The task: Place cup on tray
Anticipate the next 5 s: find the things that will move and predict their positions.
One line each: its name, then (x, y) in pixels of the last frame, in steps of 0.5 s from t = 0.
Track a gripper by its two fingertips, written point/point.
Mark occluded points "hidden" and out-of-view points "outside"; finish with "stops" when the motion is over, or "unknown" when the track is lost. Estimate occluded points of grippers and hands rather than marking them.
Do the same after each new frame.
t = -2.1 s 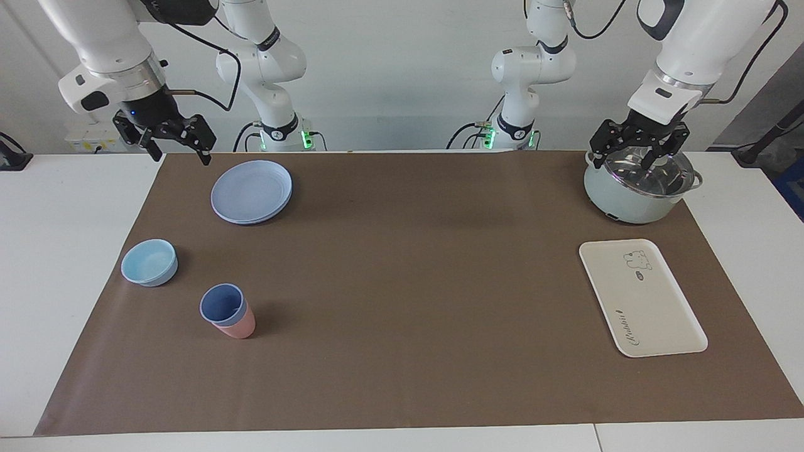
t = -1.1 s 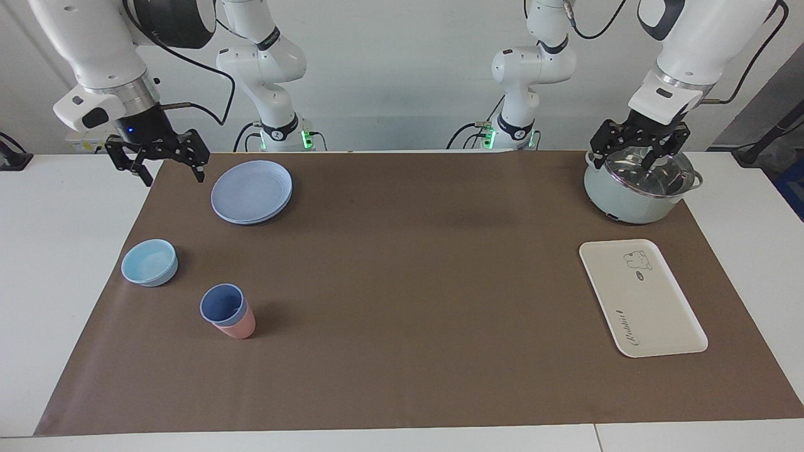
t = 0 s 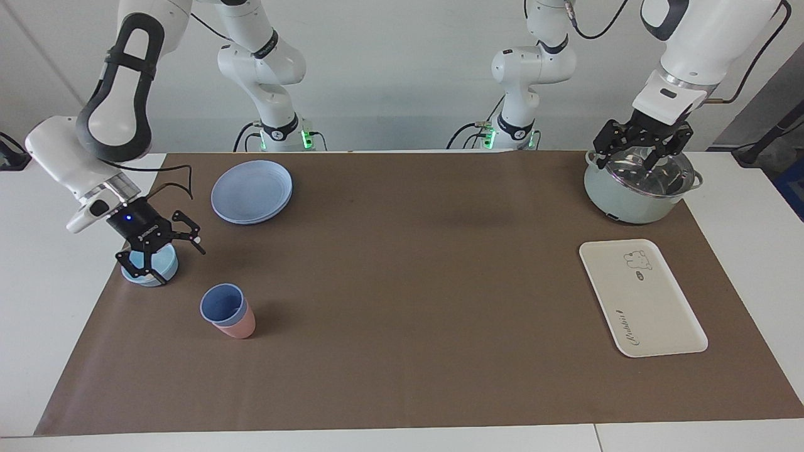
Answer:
blue cup: (226, 308) (226, 308) (226, 308) (226, 308) (228, 308) (229, 309) (221, 295) (241, 254) (278, 219) (309, 207) (321, 200)
pink cup: (231, 315) (231, 315) (231, 315) (231, 315) (233, 315) (234, 316) (223, 301) (237, 257) (270, 220) (297, 208) (308, 202)
robot's left gripper: (602, 166)/(646, 166) (602, 166)/(646, 166) (602, 166)/(647, 166) (600, 165)/(645, 166) (600, 165)/(644, 167) (600, 165)/(644, 167) (593, 166)/(638, 168) (534, 179)/(574, 185) (432, 191)/(464, 204) (359, 206)/(384, 216) (347, 202)/(362, 208)
robot's right gripper: (167, 283)/(203, 255) (181, 302)/(215, 273) (195, 318)/(227, 289) (209, 323)/(241, 293) (221, 329)/(253, 300) (223, 330)/(251, 304) (213, 319)/(245, 293) (205, 273)/(238, 247) (256, 237)/(285, 211) (298, 221)/(322, 197) (303, 216)/(326, 192)

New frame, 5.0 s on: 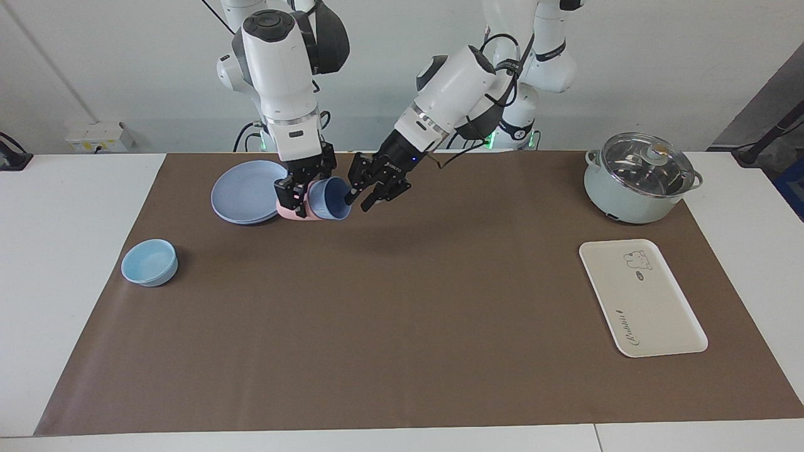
blue cup: (322, 200) (322, 197) (324, 196) (390, 219) (513, 243) (653, 257) (677, 274) (666, 298) (658, 308) stops
pink cup: (308, 202) (308, 200) (308, 200) (308, 200) (287, 221) (254, 257) (227, 300) (216, 313) (221, 319) stops
robot's left gripper: (347, 202)/(362, 208) (346, 202)/(349, 204) (349, 203)/(351, 204) (409, 220)/(410, 221) (549, 258)/(550, 258) (686, 257)/(688, 257) (710, 271)/(711, 271) (695, 293)/(696, 293) (687, 301)/(690, 300) (673, 300)/(695, 296) (658, 268)/(683, 273)
robot's right gripper: (303, 216)/(326, 192) (302, 215)/(325, 191) (302, 214)/(325, 191) (302, 214)/(325, 190) (282, 227)/(311, 204) (240, 274)/(275, 247) (211, 315)/(246, 290) (199, 325)/(232, 302) (207, 330)/(238, 306) (206, 331)/(240, 305) (193, 320)/(234, 293)

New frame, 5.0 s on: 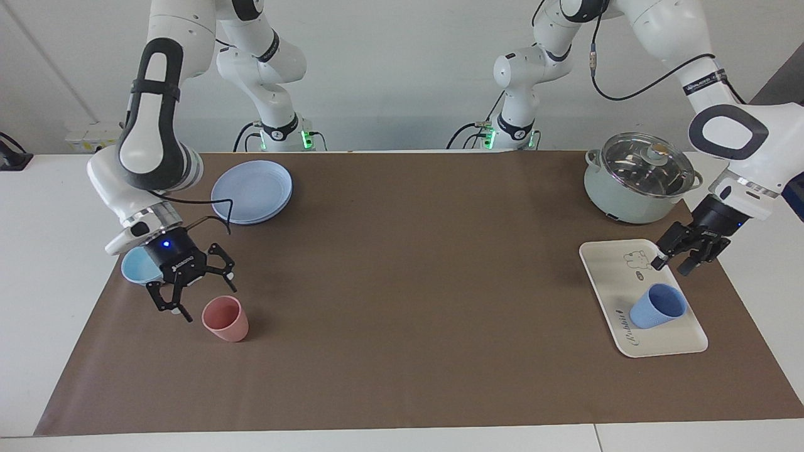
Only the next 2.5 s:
robot's left gripper: (658, 267)/(683, 272) (640, 222)/(673, 231) (624, 217)/(663, 220) (639, 193)/(683, 195) stops
robot's right gripper: (193, 319)/(234, 292) (163, 272)/(208, 246) (184, 226)/(232, 214) (172, 166)/(220, 167) stops

